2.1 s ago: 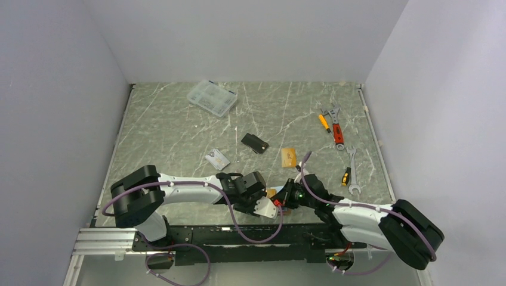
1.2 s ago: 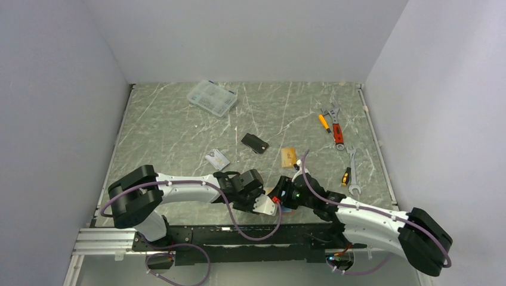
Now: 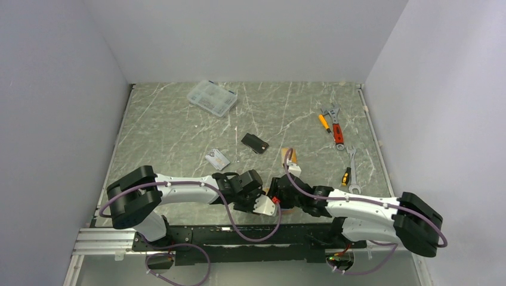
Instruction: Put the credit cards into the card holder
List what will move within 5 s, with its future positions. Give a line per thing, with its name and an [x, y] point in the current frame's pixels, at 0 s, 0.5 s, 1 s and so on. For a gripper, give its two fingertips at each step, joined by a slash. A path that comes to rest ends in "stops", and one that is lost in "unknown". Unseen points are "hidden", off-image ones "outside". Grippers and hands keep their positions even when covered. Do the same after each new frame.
robot's left gripper: [251, 200]/[249, 208] [251, 200]/[249, 208] [251, 200]/[249, 207] [250, 200]/[248, 207] [243, 169]/[242, 188] [226, 128]/[234, 148] [232, 126]/[241, 136] [238, 133]/[249, 138] [240, 134]/[251, 139] [243, 136]/[250, 139] [240, 137]/[243, 138]
robot's right gripper: [265, 199]/[274, 200] [277, 199]/[277, 199] [270, 198]/[270, 198] [267, 199]/[267, 199] [274, 180]/[284, 182] [263, 143]/[280, 146] [259, 136]/[272, 138] [262, 136]/[263, 136] [261, 144]/[261, 144] [258, 143]/[258, 143] [256, 143]/[256, 143]

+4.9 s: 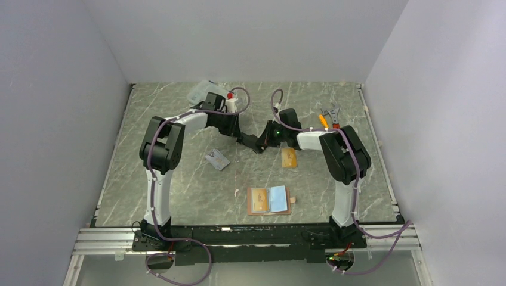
black credit card: [249, 141] [247, 139] [251, 140] [254, 147] [252, 151] [272, 166] [290, 187] [292, 191] [290, 192] stops
robot's left gripper: [241, 137]/[243, 138] [242, 134]/[242, 134] [247, 133]/[247, 133] [249, 138]/[249, 138] [248, 144]/[248, 144] [246, 169]/[248, 174] [248, 193]/[249, 199] stops
robot's right gripper: [256, 143]/[256, 143] [251, 142]/[256, 144] [260, 133]/[266, 133] [256, 144]/[260, 141] [253, 158]/[253, 157] [271, 169]/[271, 169] [290, 192]/[290, 192] [291, 196]/[291, 196] [290, 197]/[290, 197] [290, 196]/[290, 196] [286, 197]/[286, 197]

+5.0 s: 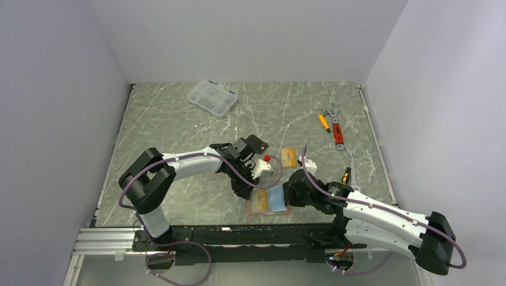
black credit card: [288, 194] [271, 194] [265, 194] [264, 194] [262, 196] [260, 198] [258, 195] [267, 195] stops
robot's left gripper: [248, 195]/[249, 199] [248, 193]/[248, 197] [252, 191]/[251, 196] [253, 192]/[252, 197] [249, 195]/[247, 200] [245, 194]/[243, 199] [245, 206]/[243, 211] [248, 205]/[246, 209] [248, 205]/[247, 208] [248, 205]/[246, 207] [244, 204]/[241, 208]
robot's right gripper: [286, 197]/[286, 197] [268, 199]/[269, 199] [261, 199]/[261, 199] [259, 197]/[259, 197] [258, 197]/[258, 197] [258, 203]/[258, 203] [257, 201]/[257, 201] [268, 202]/[268, 202] [270, 202]/[274, 203] [270, 199]/[270, 199] [270, 200]/[270, 200]

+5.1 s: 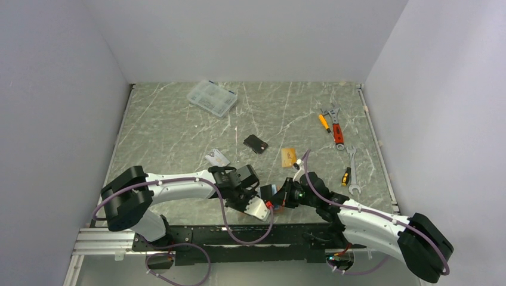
black credit card: [267, 194] [266, 194] [267, 195] [267, 193] [266, 191] [267, 192] [266, 194] [265, 196] [265, 198] [260, 201] [256, 201]
robot's right gripper: [269, 199]/[270, 199] [268, 199]/[268, 199] [269, 200]/[269, 200] [268, 197]/[268, 197] [268, 193]/[268, 193] [269, 197]/[269, 197] [267, 198]/[267, 198] [266, 200]/[266, 200] [266, 203]/[266, 203] [265, 205]/[265, 205] [260, 204]/[260, 204]

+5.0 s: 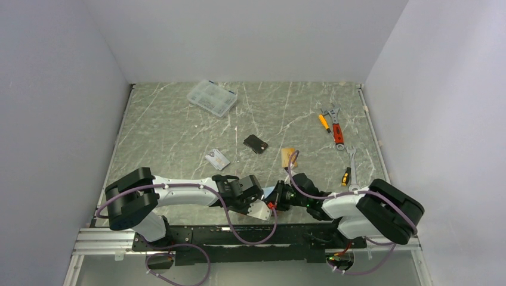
brown card holder with blue sleeves: [259, 203] [259, 203] [259, 203] [259, 203] [259, 202] [258, 201] [257, 199] [259, 198] [264, 197] stops
robot's left gripper: [240, 204]/[240, 204] [237, 204]/[237, 204] [235, 205]/[235, 205] [236, 205]/[236, 205] [235, 203]/[235, 203] [235, 202]/[235, 202] [236, 203]/[236, 203] [236, 203]/[236, 203] [238, 193]/[238, 193] [242, 197]/[242, 197] [251, 200]/[251, 200]
robot's right gripper: [260, 204]/[260, 204] [259, 203]/[266, 204] [263, 200]/[263, 200] [255, 201]/[255, 201] [261, 191]/[271, 193] [269, 207]/[281, 211] [267, 205]/[274, 207] [268, 202]/[269, 202] [277, 205]/[277, 205] stops

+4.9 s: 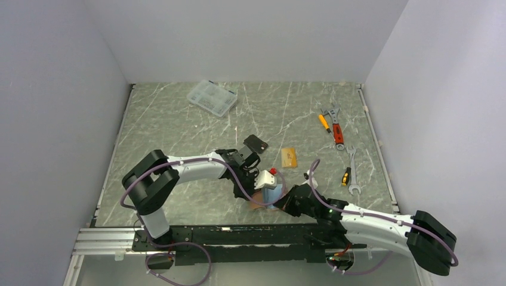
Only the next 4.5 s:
robot's left gripper: [250, 200]/[250, 200] [268, 195]/[268, 195] [271, 192]/[271, 192] [273, 198]/[273, 198] [273, 201]/[273, 201] [271, 200]/[271, 200] [265, 209]/[265, 209] [263, 213]/[263, 213] [253, 218]/[253, 218] [258, 201]/[258, 201]
robot's right gripper: [276, 204]/[276, 204] [274, 202]/[274, 203] [271, 198]/[277, 201] [281, 199]/[286, 202] [289, 197]/[294, 200] [292, 194]/[294, 195] [291, 192]/[291, 192] [281, 192]/[282, 192] stops

